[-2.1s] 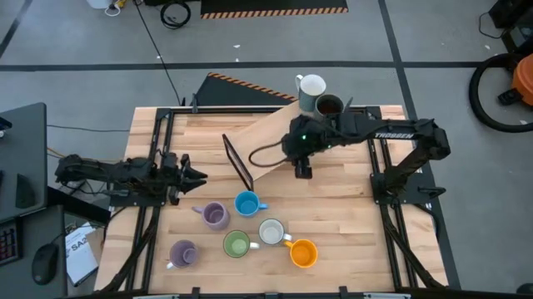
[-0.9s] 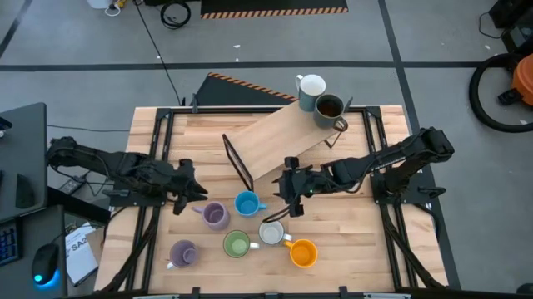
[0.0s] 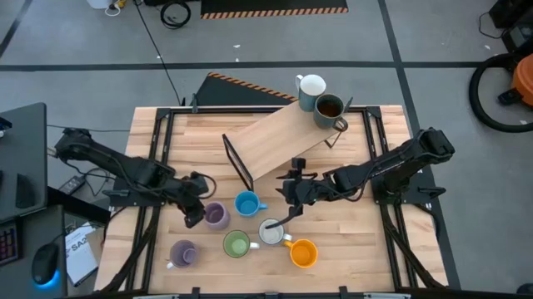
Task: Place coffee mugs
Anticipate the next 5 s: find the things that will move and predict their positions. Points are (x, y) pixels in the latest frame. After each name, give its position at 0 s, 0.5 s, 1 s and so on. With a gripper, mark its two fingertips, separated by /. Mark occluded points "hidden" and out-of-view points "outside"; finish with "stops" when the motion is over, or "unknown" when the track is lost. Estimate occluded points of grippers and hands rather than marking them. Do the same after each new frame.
lavender ribbed mug: (215, 216) (215, 216) (215, 216) hidden hidden hidden hidden (250, 150) (255, 147) (260, 143) (264, 140)
robot's left gripper: (205, 209)/(207, 214) (218, 216)/(221, 221) (223, 217)/(228, 220) (220, 220)/(225, 224) (220, 221)/(221, 223) (208, 210)/(209, 212) (222, 181)/(221, 183) (245, 155)/(244, 158) (254, 147)/(253, 149) (255, 144)/(254, 148) (259, 141)/(257, 148)
robot's right gripper: (276, 188)/(277, 178) (282, 183)/(283, 173) (287, 181)/(288, 171) (287, 184)/(288, 174) (287, 186)/(287, 175) (287, 187)/(287, 176) (287, 187)/(287, 177) (288, 185)/(289, 174) (291, 185)/(293, 175) stops

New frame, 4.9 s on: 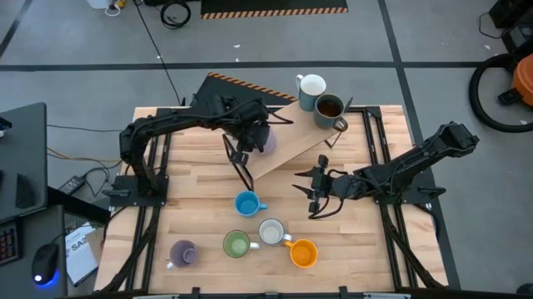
lavender ribbed mug: (264, 140) (263, 140) (263, 140) (263, 140) (263, 140) (263, 140) (265, 139) (270, 133) (278, 123) (286, 114) (290, 108)
robot's left gripper: (259, 141)/(257, 148) (262, 138)/(259, 148) (255, 157)/(254, 168) (248, 164)/(247, 175) (238, 163)/(239, 173) (227, 162)/(228, 173) (219, 156)/(220, 166) stops
robot's right gripper: (292, 185)/(294, 174) (292, 184)/(295, 174) (289, 178)/(291, 168) (286, 169)/(287, 158) (279, 165)/(280, 154) (263, 157)/(263, 146) (254, 147)/(253, 137) (271, 143)/(270, 133) (282, 132)/(282, 122) (289, 126)/(288, 116) (291, 122)/(289, 112)

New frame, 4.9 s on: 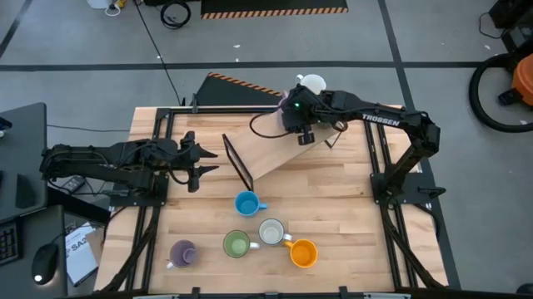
robot's left gripper: (218, 156)/(219, 166) (218, 156)/(219, 166) (218, 156)/(220, 166) (218, 156)/(220, 166) (221, 168)/(220, 178) stops
robot's right gripper: (291, 123)/(289, 114) (292, 118)/(291, 109) (293, 117)/(291, 108) (295, 115)/(294, 104) (287, 124)/(287, 114) (281, 158)/(280, 147) (290, 200)/(290, 189) (300, 238)/(298, 226) (302, 261)/(299, 250) (313, 272)/(307, 261) (313, 270)/(307, 260)

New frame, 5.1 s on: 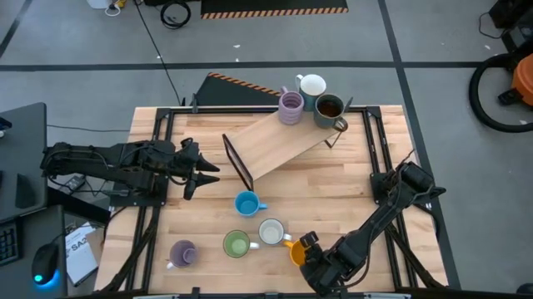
yellow mug: (302, 252) (304, 251) (312, 236) (304, 205) (291, 170) (282, 146) (280, 139) (279, 133) (278, 129) (275, 125) (273, 122)
robot's left gripper: (220, 170)/(220, 179) (220, 171)/(220, 179) (220, 170)/(220, 179) (220, 168)/(220, 177) (221, 163)/(221, 173) (220, 159)/(221, 169) (218, 144)/(221, 154) stops
robot's right gripper: (312, 269)/(307, 260) (313, 266)/(310, 262) (322, 253)/(320, 251) (313, 219)/(311, 217) (295, 182)/(294, 180) (289, 156)/(288, 154) (287, 148)/(286, 146) (286, 145)/(284, 140) (284, 139)/(281, 132) (280, 133)/(277, 126) (278, 129)/(276, 121)

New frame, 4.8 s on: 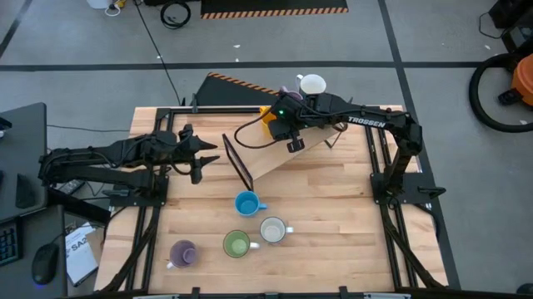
robot's left gripper: (218, 147)/(220, 156) (218, 147)/(220, 156) (218, 147)/(220, 156) (221, 156)/(221, 166) (220, 156)/(221, 165) (225, 155)/(227, 164) (230, 168)/(231, 176) (230, 176)/(230, 185) (229, 180)/(229, 189) stops
robot's right gripper: (278, 131)/(276, 123) (278, 127)/(277, 119) (277, 127)/(276, 119) (278, 127)/(276, 119) (269, 138)/(268, 129) (273, 167)/(273, 159) (278, 201)/(278, 192) (288, 218)/(288, 210) (291, 233)/(292, 225) (294, 260)/(293, 251) (287, 254)/(284, 245)

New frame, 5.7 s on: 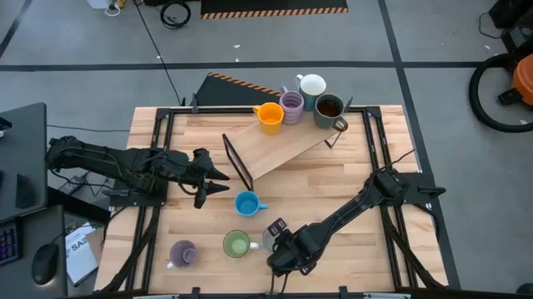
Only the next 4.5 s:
white patterned mug: (275, 239) (280, 234) (290, 219) hidden (306, 135) (306, 127) stops
robot's right gripper: (288, 251)/(282, 244) (287, 245)/(285, 244) (299, 221)/(298, 219) (308, 182)/(307, 181) (313, 148)/(311, 146) (312, 139)/(311, 137) (311, 136)/(309, 132) (312, 134)/(309, 130) (315, 133)/(311, 127) (316, 126)/(312, 120)

